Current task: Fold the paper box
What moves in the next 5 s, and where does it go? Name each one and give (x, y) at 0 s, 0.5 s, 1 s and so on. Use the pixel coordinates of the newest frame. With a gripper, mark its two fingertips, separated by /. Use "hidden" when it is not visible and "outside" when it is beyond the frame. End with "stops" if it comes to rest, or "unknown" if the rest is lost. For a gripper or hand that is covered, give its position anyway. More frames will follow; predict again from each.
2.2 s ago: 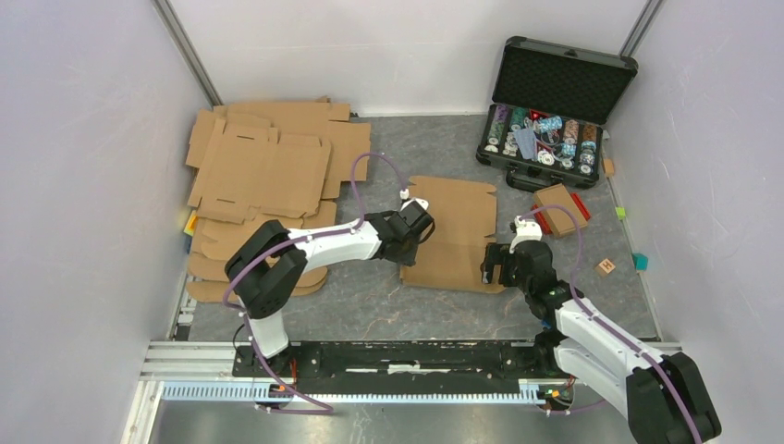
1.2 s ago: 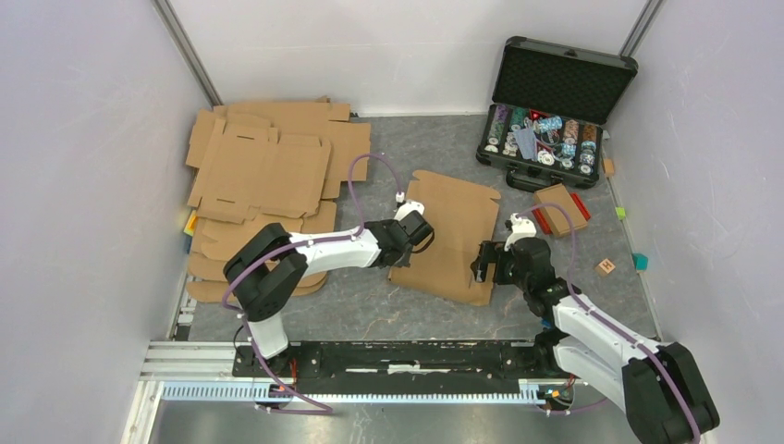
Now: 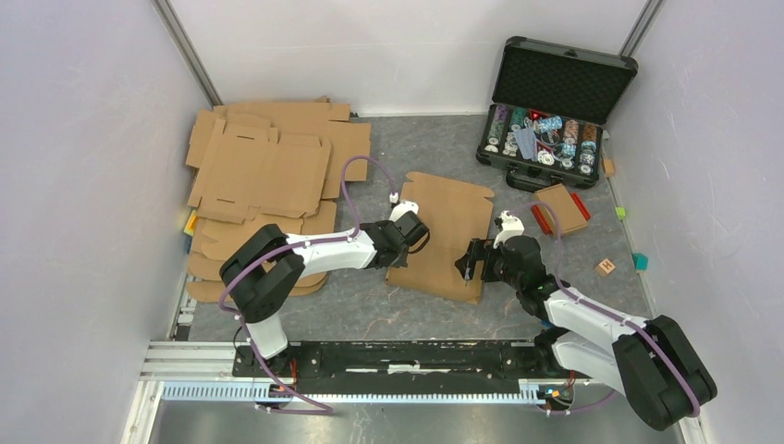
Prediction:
brown cardboard box: (440, 237) (441, 239) (441, 242) (442, 244) (446, 254) (449, 263) (447, 267) stops
robot's left gripper: (395, 258)/(395, 258) (399, 256)/(399, 256) (396, 256)/(396, 256) (394, 258)/(394, 258) (397, 268)/(397, 268) (396, 266)/(396, 266) (393, 270)/(393, 270) (393, 268)/(393, 268) (393, 266)/(398, 268) (380, 256)/(398, 262) (366, 271)/(366, 271)
robot's right gripper: (456, 264)/(483, 262) (474, 271)/(505, 268) (478, 242)/(510, 242) (457, 188)/(487, 182) (446, 181)/(465, 169) (443, 203)/(454, 195) (439, 209)/(443, 204) (421, 224)/(421, 224) (423, 225)/(423, 225) (435, 220)/(435, 220) (440, 216)/(440, 216)

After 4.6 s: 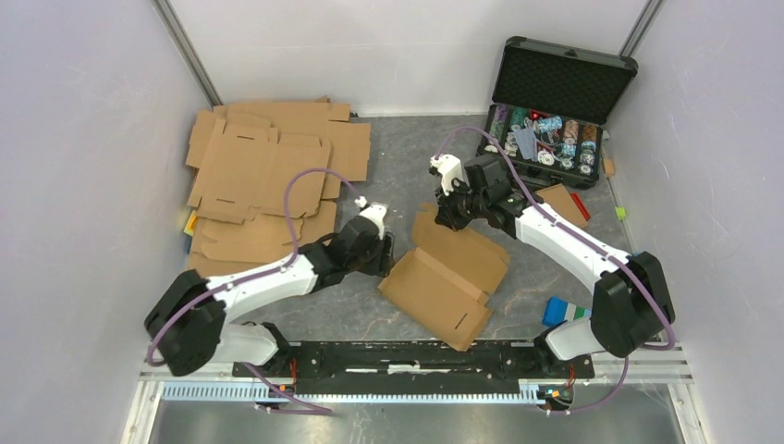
robot's left gripper: (373, 256)/(392, 262) (366, 277)/(366, 277) (380, 288)/(380, 288) (382, 283)/(382, 283) (374, 273)/(385, 274) (387, 273)/(390, 273) (390, 271)/(391, 271) (393, 269)/(393, 269) (392, 267)/(393, 267) (383, 257)/(394, 258) (390, 249)/(399, 251)
robot's right gripper: (438, 219)/(438, 219) (440, 215)/(440, 215) (435, 221)/(435, 221) (434, 227)/(434, 227) (447, 213)/(447, 213) (443, 213)/(443, 213) (430, 226)/(430, 226) (414, 239)/(414, 239) (410, 243)/(413, 240) (419, 224)/(426, 217) (417, 225)/(426, 217)

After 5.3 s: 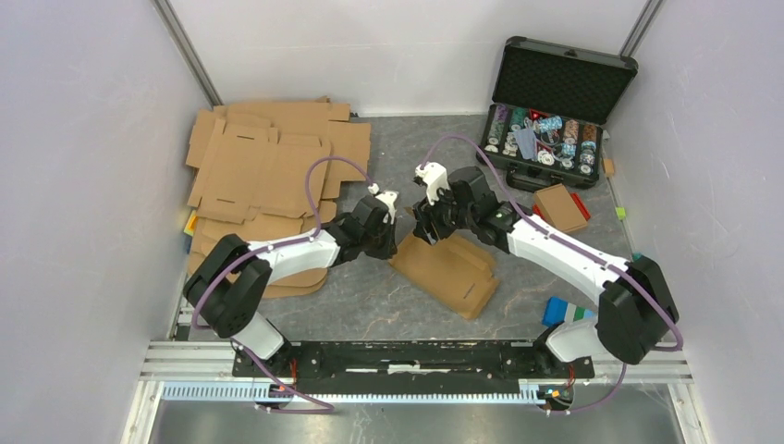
brown cardboard box: (443, 270) (440, 258) (442, 238) (446, 235) (446, 235) (446, 235) (444, 230) (442, 224) (442, 231) stops
robot's left gripper: (395, 250)/(395, 250) (388, 247)/(388, 247) (386, 247)/(386, 247) (386, 247)/(386, 247) (386, 247)/(386, 247) (386, 247)/(386, 247) (386, 247)/(386, 247) (386, 247)/(386, 247) (386, 246)/(386, 246) (385, 238)/(397, 241) (392, 231)/(398, 233)
robot's right gripper: (415, 232)/(428, 219) (438, 241)/(465, 221) (474, 241)/(508, 231) (485, 242)/(516, 241) (484, 227)/(514, 231) (486, 217)/(510, 226) (474, 213)/(494, 220) (464, 225)/(481, 222) (462, 241)/(485, 231) (473, 222)/(499, 225) (475, 216)/(500, 220)

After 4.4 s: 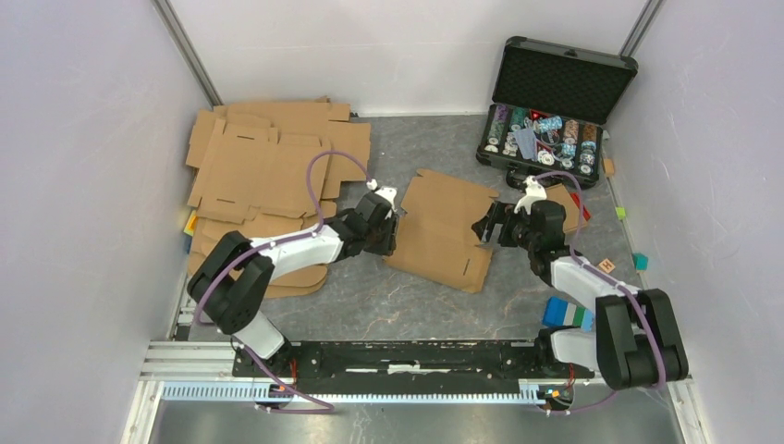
brown cardboard box: (442, 231) (439, 232) (436, 233) (434, 233) (436, 229) (438, 225) (441, 222) (435, 237) (432, 243) (425, 250) (419, 254)
robot's left gripper: (382, 243)/(393, 246) (393, 230)/(400, 232) (392, 231)/(392, 231) (386, 235)/(386, 235) (391, 234)/(391, 234) (394, 230)/(394, 230) (394, 232)/(394, 232) (392, 238)/(392, 238) (388, 240)/(392, 241) (382, 224)/(394, 227) (371, 198)/(402, 204)
robot's right gripper: (474, 226)/(500, 227) (474, 217)/(500, 221) (477, 218)/(502, 221) (475, 216)/(498, 219) (470, 217)/(487, 220) (475, 219)/(495, 225) (469, 213)/(482, 211) (452, 231)/(470, 218) (451, 246)/(468, 234) (459, 240)/(464, 237) (456, 240)/(459, 237)

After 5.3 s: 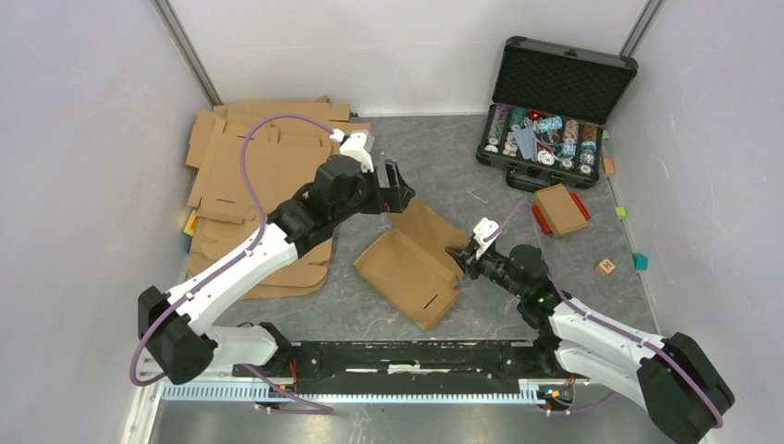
brown cardboard box: (413, 262) (396, 277) (392, 286) (393, 269) (400, 256) (423, 240) stops
robot's left gripper: (380, 191)/(411, 191) (377, 225)/(401, 208) (380, 242)/(395, 230) (384, 236)/(384, 236) (387, 223)/(387, 223) (396, 220)/(396, 220) (397, 218)/(397, 218) (394, 223)/(400, 211) (391, 216)/(401, 199) (388, 217)/(400, 201) (390, 208)/(405, 194)
robot's right gripper: (446, 248)/(449, 244) (429, 268)/(433, 261) (421, 280)/(426, 268) (424, 280)/(442, 249) (441, 258)/(468, 235) (441, 259)/(467, 237) (465, 258)/(494, 247) (473, 261)/(495, 261) (463, 260)/(478, 260) (466, 257)/(481, 259) (473, 244)/(487, 247)

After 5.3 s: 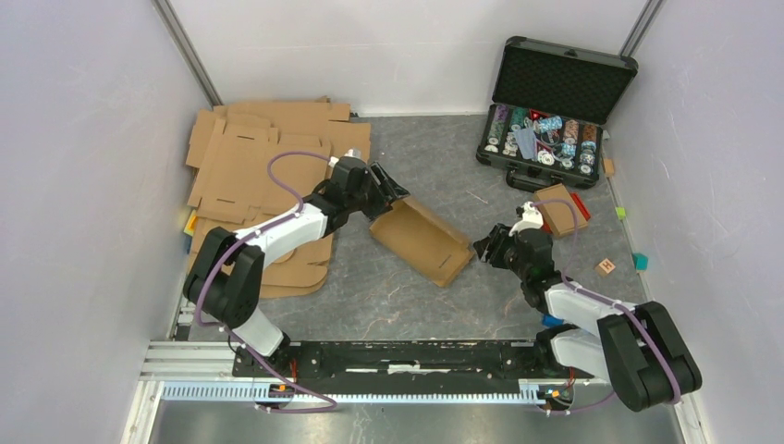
brown cardboard box: (421, 240) (421, 240) (419, 240) (418, 240) (410, 238) (402, 235) (394, 232) (392, 237) (394, 241) (406, 237) (413, 234)
robot's left gripper: (392, 206)/(407, 194) (388, 204)/(405, 194) (387, 207)/(406, 199) (386, 208)/(408, 200) (385, 208)/(405, 201) (385, 207)/(401, 201) (365, 215)/(383, 205) (361, 217)/(379, 204) (356, 218)/(377, 202) (368, 214)/(393, 201) (371, 209)/(398, 198)
robot's right gripper: (476, 243)/(490, 245) (469, 244)/(482, 246) (462, 245)/(475, 246) (461, 242)/(474, 244) (461, 234)/(471, 236) (445, 221)/(457, 222) (440, 223)/(453, 222) (427, 244)/(438, 242) (436, 240)/(436, 240) (453, 239)/(454, 239) (458, 239)/(459, 238)

